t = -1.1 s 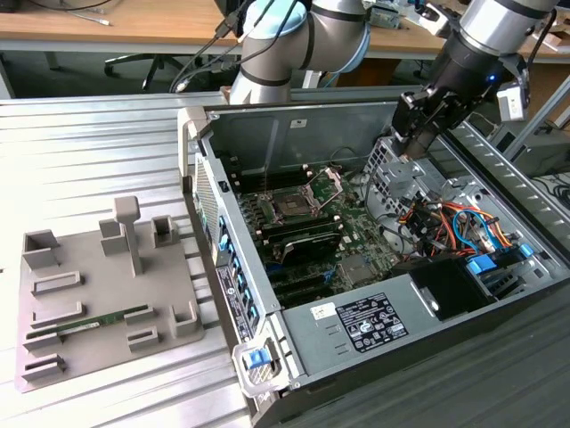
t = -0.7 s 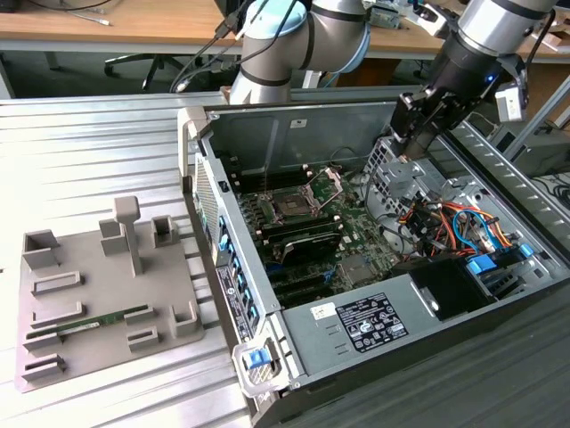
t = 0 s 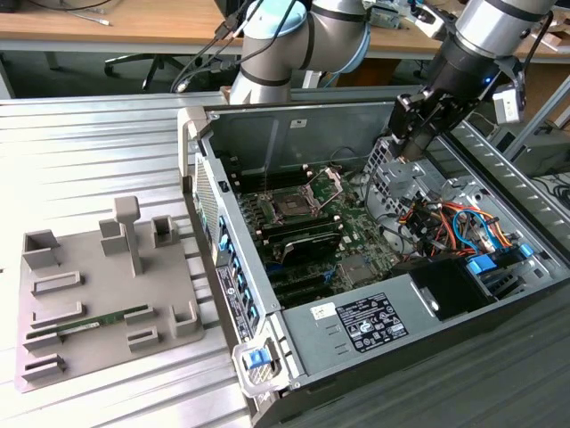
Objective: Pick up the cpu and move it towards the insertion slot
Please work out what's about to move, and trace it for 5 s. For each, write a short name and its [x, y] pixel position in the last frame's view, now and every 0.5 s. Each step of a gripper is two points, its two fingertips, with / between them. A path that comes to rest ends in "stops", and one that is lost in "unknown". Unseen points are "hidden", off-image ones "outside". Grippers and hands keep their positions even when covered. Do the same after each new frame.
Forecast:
small square CPU chip: [403, 158] [400, 159] [397, 159] [393, 158] [387, 158] [384, 158] [381, 159] [380, 159] [377, 160] [373, 160] [369, 160]
gripper: [418, 148]/[396, 153] [415, 150]/[393, 154] [411, 149]/[390, 154] [406, 148]/[385, 153] [401, 148]/[380, 152] [398, 149]/[376, 153] [396, 149]/[374, 154] [394, 150]/[372, 154] [392, 150]/[370, 155] [387, 151]/[365, 155] [383, 151]/[361, 155]

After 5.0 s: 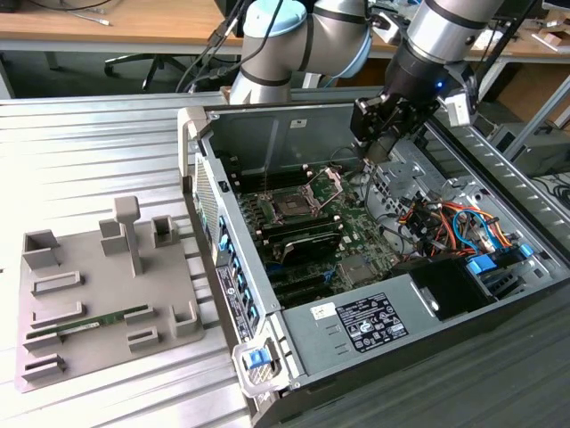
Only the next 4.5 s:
small square CPU chip: [369, 160] [365, 160] [362, 160] [360, 160] [357, 160] [353, 158] [349, 157] [345, 156] [342, 155] [338, 155]
gripper: [383, 151]/[361, 155] [379, 151]/[357, 156] [377, 151]/[355, 156] [375, 151]/[353, 156] [371, 151]/[349, 155] [368, 150]/[346, 155] [364, 149]/[342, 153] [359, 147]/[337, 151] [355, 146]/[332, 150] [352, 146]/[330, 150]

